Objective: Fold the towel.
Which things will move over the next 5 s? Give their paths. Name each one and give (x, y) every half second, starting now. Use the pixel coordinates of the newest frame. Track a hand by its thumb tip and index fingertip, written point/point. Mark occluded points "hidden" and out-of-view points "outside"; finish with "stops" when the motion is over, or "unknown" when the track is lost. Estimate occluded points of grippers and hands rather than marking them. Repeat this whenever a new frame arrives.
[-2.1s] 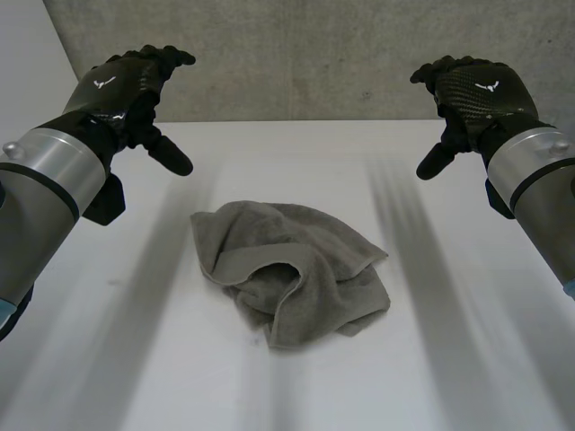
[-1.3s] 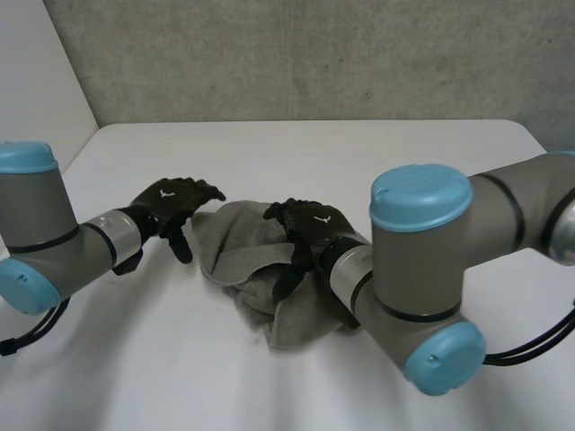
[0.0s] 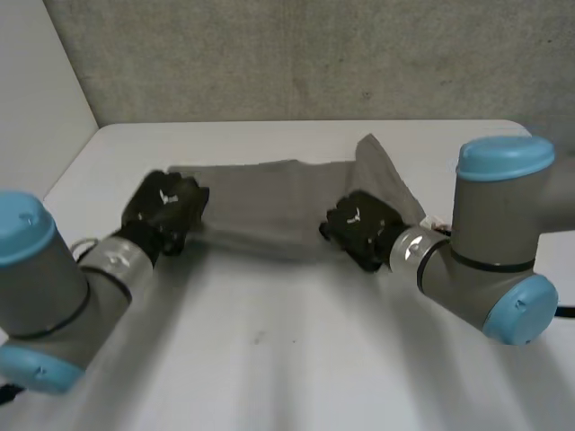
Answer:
gray towel: (295, 205) (301, 216) (293, 212) (285, 208) (310, 241) (306, 126) (298, 187) (295, 228) (299, 228) (297, 233) (296, 234)
left robot hand: (196, 226)/(206, 195) (177, 186)/(190, 153) (170, 184)/(181, 152) (164, 183)/(173, 151) (182, 280)/(191, 253) (149, 65)/(154, 46) (169, 191)/(177, 168) (190, 264)/(192, 239) (174, 264)/(183, 245) (163, 271)/(171, 253) (166, 269)/(181, 244)
right robot hand: (337, 242)/(323, 229) (404, 277)/(391, 215) (420, 242)/(410, 199) (436, 207)/(430, 183) (474, 267)/(454, 244) (493, 65)/(484, 47) (448, 176)/(436, 152) (453, 255)/(438, 231) (471, 254)/(455, 228) (468, 256)/(453, 230) (466, 260)/(450, 233)

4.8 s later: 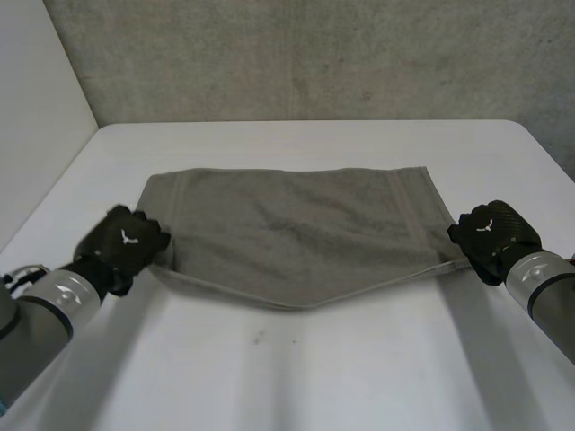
gray towel: (297, 233) (295, 237) (294, 240) (294, 240) (294, 237) (295, 237) (296, 247) (296, 248) (296, 243) (296, 239) (367, 247)
left robot hand: (159, 260)/(168, 239) (176, 284)/(202, 251) (197, 294)/(222, 270) (202, 294)/(217, 279) (189, 292)/(197, 282) (161, 274)/(169, 264) (154, 240)/(163, 225) (147, 229)/(162, 199) (140, 235)/(163, 181) (134, 240)/(164, 163) (133, 242)/(165, 167)
right robot hand: (467, 258)/(451, 232) (465, 263)/(449, 236) (463, 268)/(447, 242) (462, 270)/(446, 245) (462, 271)/(447, 246) (459, 253)/(445, 230) (447, 214)/(433, 195) (446, 214)/(432, 191) (452, 239)/(437, 208) (458, 264)/(442, 224) (544, 241)/(528, 207)

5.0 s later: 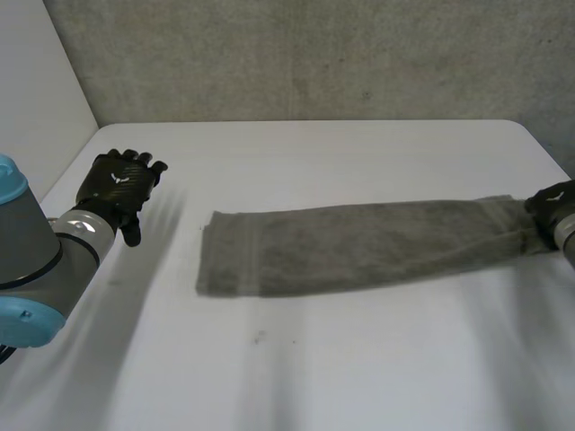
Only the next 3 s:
gray towel: (367, 247) (296, 249) (295, 251) (303, 249) (275, 256) (271, 262) (271, 262)
left robot hand: (133, 242)/(165, 167) (131, 239)/(164, 161) (208, 233)/(242, 150) (224, 279)/(254, 201) (158, 251)/(181, 167) (217, 239)/(240, 153) (237, 295)/(250, 224)
right robot hand: (544, 241)/(528, 207) (239, 217)/(226, 196) (332, 261)/(304, 199) (386, 243)/(366, 204) (244, 293)/(228, 275) (297, 248)/(271, 171) (306, 286)/(286, 224)

